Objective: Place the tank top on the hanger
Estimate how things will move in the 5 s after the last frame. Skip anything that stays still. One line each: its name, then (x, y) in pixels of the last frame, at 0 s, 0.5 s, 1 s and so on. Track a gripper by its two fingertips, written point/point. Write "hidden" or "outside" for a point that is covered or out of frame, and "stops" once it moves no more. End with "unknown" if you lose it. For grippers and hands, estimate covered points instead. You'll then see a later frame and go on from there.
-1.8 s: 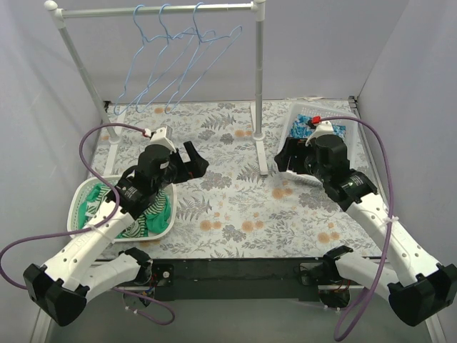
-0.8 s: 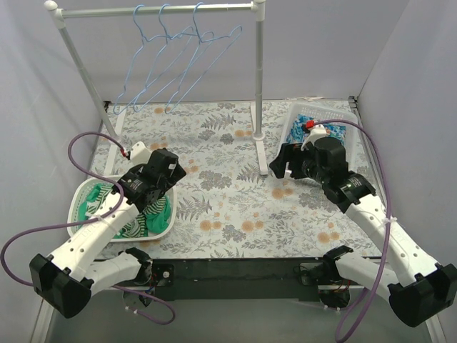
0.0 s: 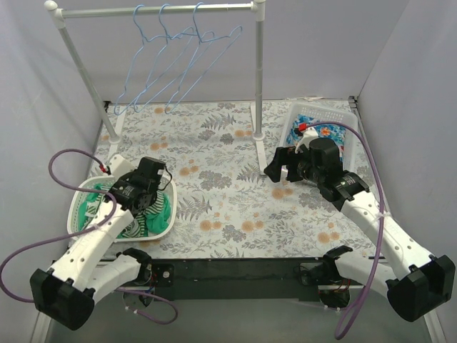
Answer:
green and white striped tank top: (129, 209) (122, 184) (127, 162) (185, 171) (240, 192) (242, 198) (243, 209) (245, 217) (246, 218) (245, 211) (239, 162)
robot's left gripper: (144, 186)/(145, 185) (106, 146)/(107, 144) (74, 95)/(75, 94) (200, 116)/(201, 116) (232, 194)/(246, 193) (210, 182)/(223, 177) (225, 178)/(235, 173) (218, 190)/(230, 185) (226, 191)/(237, 186) (234, 183)/(235, 182) (206, 114)/(207, 114)
robot's right gripper: (265, 169)/(286, 166) (265, 166)/(285, 163) (263, 156)/(283, 153) (272, 150)/(294, 146) (268, 171)/(289, 168) (255, 187)/(276, 182) (253, 227)/(253, 227) (248, 205)/(263, 199) (274, 202)/(290, 202) (277, 195)/(277, 195) (296, 105)/(296, 105)

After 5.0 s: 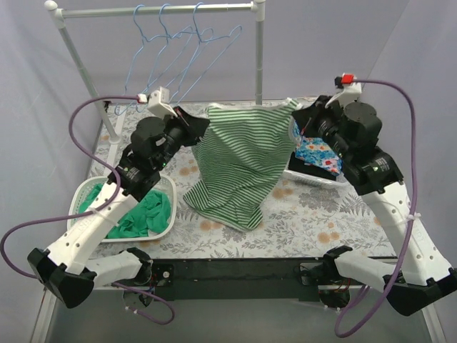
green and white striped tank top: (239, 161) (241, 173) (239, 187) (236, 197) stops
blue wire hanger: (202, 57) (202, 57) (202, 57) (202, 57) (202, 57) (203, 57) (202, 55) (195, 51) (192, 68) (198, 120) (211, 176)
robot's left gripper: (207, 120)/(208, 119) (193, 117)/(195, 117) (199, 195)/(209, 193) (185, 90)/(202, 88) (184, 62)/(201, 63) (187, 65)/(199, 67) (193, 72)/(196, 72) (190, 62)/(192, 62) (185, 76)/(187, 76) (188, 135)/(189, 136) (199, 191)/(200, 192)
robot's right gripper: (295, 111)/(295, 111) (296, 104)/(296, 104) (275, 207)/(287, 207) (272, 185)/(286, 183) (268, 185)/(281, 181) (268, 186)/(280, 181) (268, 186)/(280, 181) (267, 182)/(279, 177) (267, 177)/(280, 172) (265, 192)/(278, 187) (267, 205)/(280, 202)

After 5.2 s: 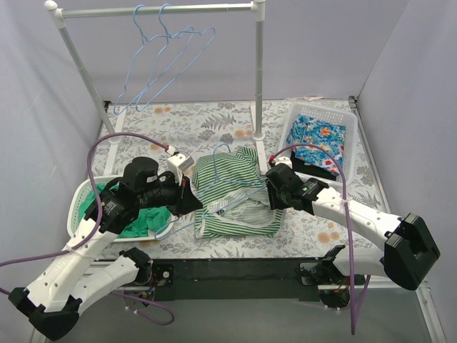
blue wire hanger: (218, 196) (223, 201) (227, 202) (229, 202) (236, 202) (246, 200) (257, 202) (260, 206) stops
robot's left gripper: (202, 204)/(203, 205) (207, 209)/(208, 209) (211, 212)/(212, 213) (214, 212)/(215, 212) (224, 211)/(225, 212) (235, 207)/(236, 208) (251, 207)/(252, 208) (255, 211)/(256, 211) (238, 194)/(251, 199) (209, 200)/(217, 200) (208, 203)/(215, 203)
robot's right gripper: (272, 202)/(282, 200) (275, 200)/(283, 198) (268, 196)/(279, 193) (276, 194)/(276, 194) (275, 180)/(275, 180) (270, 175)/(270, 175) (266, 180)/(278, 175) (259, 183)/(267, 180) (265, 182)/(265, 182) (267, 185)/(267, 185) (268, 185)/(268, 185)

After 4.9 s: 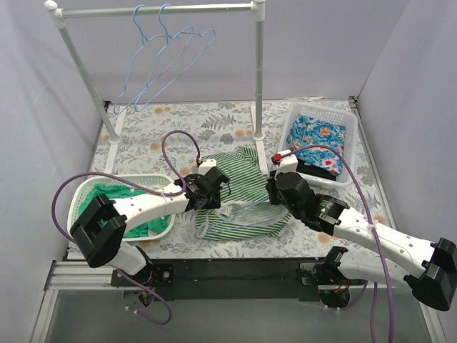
green and white striped tank top: (240, 197) (241, 197) (241, 195) (241, 191) (241, 183) (241, 159) (232, 160) (235, 188) (234, 190) (233, 191) (227, 187)
blue wire hanger: (262, 208) (261, 206) (260, 198) (257, 190) (247, 165) (242, 123) (236, 115) (227, 148) (224, 150) (221, 147) (216, 138)
robot's left gripper: (207, 202)/(215, 202) (209, 208)/(210, 208) (208, 203)/(209, 203) (212, 192)/(214, 192) (223, 161)/(225, 161) (199, 119)/(222, 121) (154, 77)/(176, 89) (191, 148)/(203, 158) (205, 172)/(214, 178) (207, 177)/(209, 178) (200, 166)/(202, 167)
robot's right gripper: (268, 185)/(268, 185) (270, 183)/(270, 183) (279, 172)/(279, 172) (278, 169)/(278, 169) (258, 136)/(258, 136) (249, 89)/(249, 89) (245, 64)/(245, 64) (219, 115)/(219, 115) (217, 119)/(217, 119) (214, 122)/(215, 121) (216, 136)/(233, 119)

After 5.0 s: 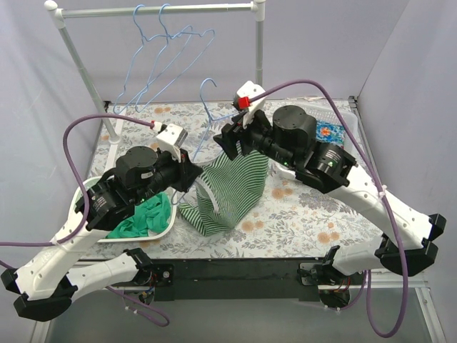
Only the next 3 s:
green and white striped tank top: (228, 189) (221, 140) (221, 111) (225, 108) stops
blue wire hanger: (216, 140) (207, 95) (213, 61) (218, 63) stops
robot's left gripper: (200, 167)/(202, 168) (200, 127)/(203, 128) (209, 88)/(211, 88) (211, 82)/(213, 82) (206, 89)/(222, 91) (193, 98)/(222, 104) (213, 186)/(235, 193)
robot's right gripper: (214, 136)/(231, 119) (264, 140)/(287, 128) (250, 160)/(271, 150) (252, 165)/(272, 155) (250, 167)/(269, 157) (248, 174)/(269, 164) (252, 191)/(274, 184)

